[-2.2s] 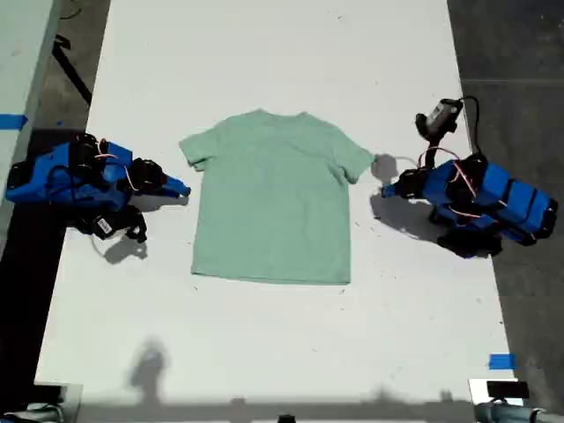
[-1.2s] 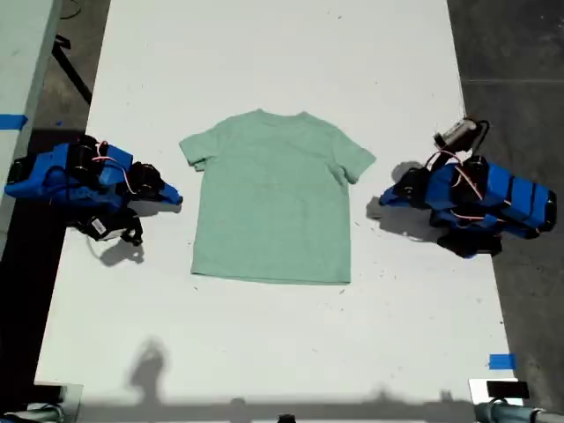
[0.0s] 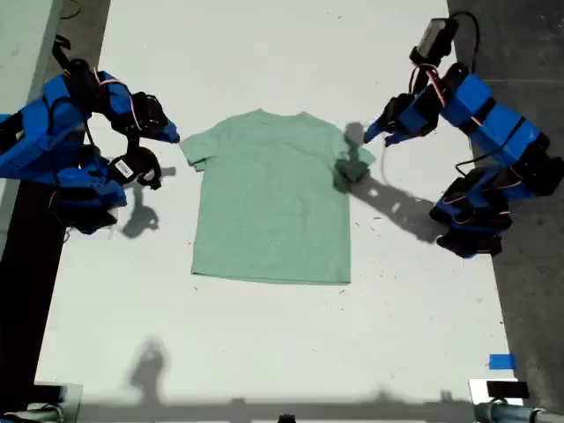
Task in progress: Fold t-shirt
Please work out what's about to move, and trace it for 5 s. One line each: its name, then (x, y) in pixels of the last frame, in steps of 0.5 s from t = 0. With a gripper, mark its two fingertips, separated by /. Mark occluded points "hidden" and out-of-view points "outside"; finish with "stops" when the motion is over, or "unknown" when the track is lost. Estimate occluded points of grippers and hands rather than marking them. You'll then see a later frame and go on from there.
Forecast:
robot's left gripper: (175, 140)/(175, 140) (175, 140)/(175, 140) (176, 143)/(176, 143) (176, 143)/(176, 143) (176, 143)/(176, 143) (175, 142)/(175, 142) (175, 141)/(175, 141) (173, 142)/(173, 142) (173, 143)/(176, 143) (182, 140)/(191, 138) (202, 127)/(216, 126)
robot's right gripper: (387, 142)/(373, 138) (389, 157)/(366, 151) (388, 160)/(365, 155) (380, 159)/(360, 155) (368, 150)/(367, 150) (384, 148)/(382, 148) (337, 143)/(336, 143) (306, 163)/(296, 162) (342, 129)/(324, 127) (392, 153)/(387, 152) (399, 161)/(392, 159)

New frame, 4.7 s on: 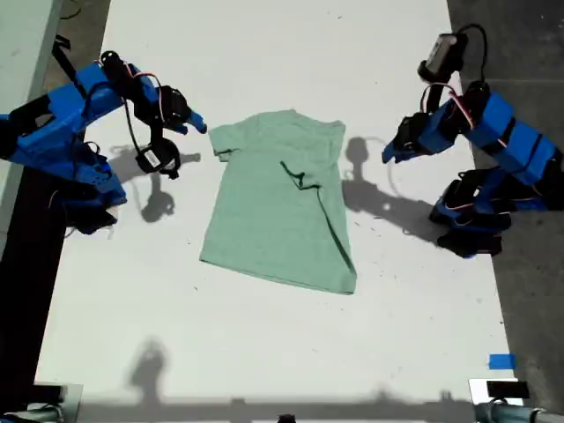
green t-shirt: (279, 204) (279, 204) (279, 204) (276, 202) (261, 187) stops
robot's left gripper: (190, 132)/(202, 131) (206, 129)/(220, 129) (215, 136)/(229, 136) (216, 135)/(217, 135) (202, 109)/(203, 108) (259, 119)/(259, 119) (269, 127)/(280, 127) (223, 133)/(234, 135) (194, 166)/(204, 168) (197, 171)/(206, 173) (195, 172)/(205, 175)
robot's right gripper: (396, 159)/(389, 157) (399, 161)/(392, 159) (398, 163)/(391, 161) (398, 162)/(392, 161) (399, 164)/(393, 162) (399, 170)/(394, 169) (400, 175)/(393, 173) (375, 192)/(366, 191) (353, 210)/(336, 213) (335, 225)/(319, 230) (330, 230)/(315, 234)

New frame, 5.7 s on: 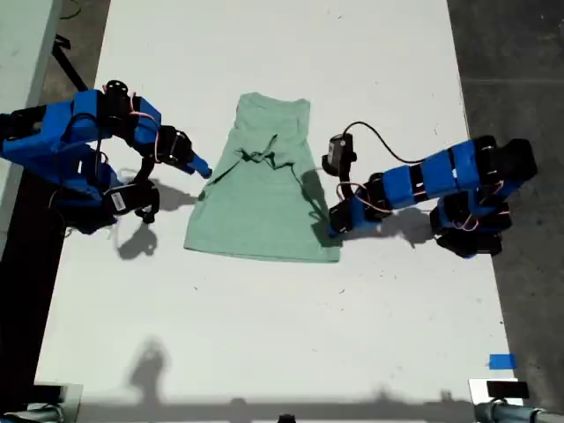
robot's left gripper: (196, 173)/(205, 175) (197, 173)/(206, 176) (198, 175)/(207, 178) (195, 181)/(204, 183) (183, 216)/(193, 219) (190, 226)/(199, 228) (197, 229)/(198, 229) (203, 218)/(204, 218) (249, 241)/(250, 241) (224, 215)/(242, 223) (190, 239)/(206, 247)
robot's right gripper: (333, 231)/(333, 231) (325, 227)/(324, 227) (287, 235)/(286, 236) (300, 219)/(280, 223) (338, 199)/(321, 203) (344, 194)/(329, 196) (345, 195)/(331, 197) (346, 196)/(332, 197) (350, 197)/(336, 198) (357, 200)/(343, 201) (343, 234)/(329, 237)

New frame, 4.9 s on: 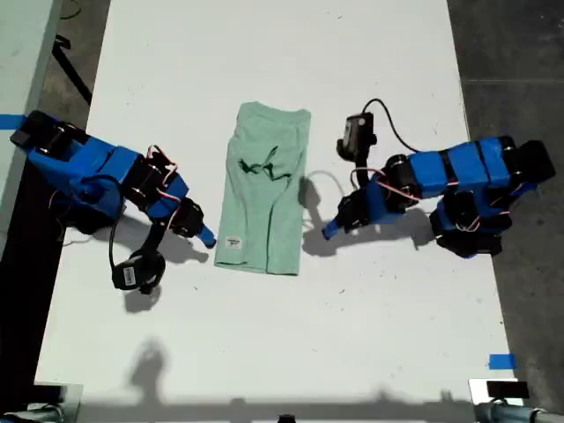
green t-shirt: (264, 189) (264, 189) (264, 189) (264, 188) (263, 192) (262, 206) (261, 203) (262, 191) (262, 179) stops
robot's left gripper: (193, 236)/(209, 244) (193, 251)/(208, 258) (211, 252)/(226, 260) (222, 254)/(234, 260) (223, 259)/(224, 260) (220, 283)/(221, 284) (216, 285)/(217, 286) (233, 215)/(234, 216) (234, 170)/(235, 170) (238, 158)/(240, 158) (205, 97)/(220, 97)
robot's right gripper: (345, 227)/(331, 230) (323, 246)/(308, 250) (301, 255)/(286, 260) (299, 259)/(289, 262) (300, 261)/(298, 262) (309, 282)/(307, 283) (307, 279)/(306, 280) (299, 227)/(298, 228) (299, 174)/(298, 174) (295, 159)/(294, 160) (338, 117)/(312, 113)

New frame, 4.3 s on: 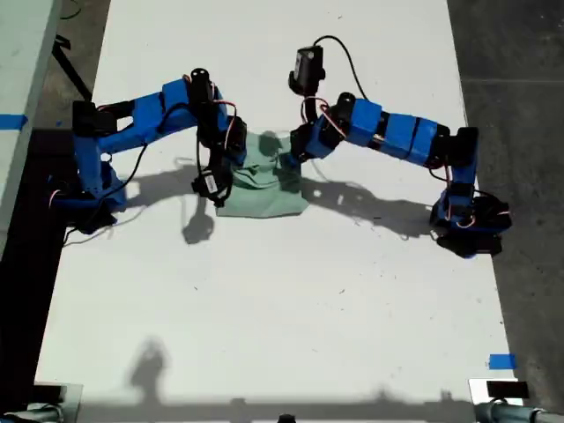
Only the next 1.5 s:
robot's left gripper: (237, 162)/(239, 162) (229, 129)/(244, 131) (174, 90)/(188, 88) (165, 139)/(169, 138)
robot's right gripper: (295, 162)/(294, 162) (314, 146)/(293, 146) (381, 105)/(358, 98) (405, 155)/(403, 154)

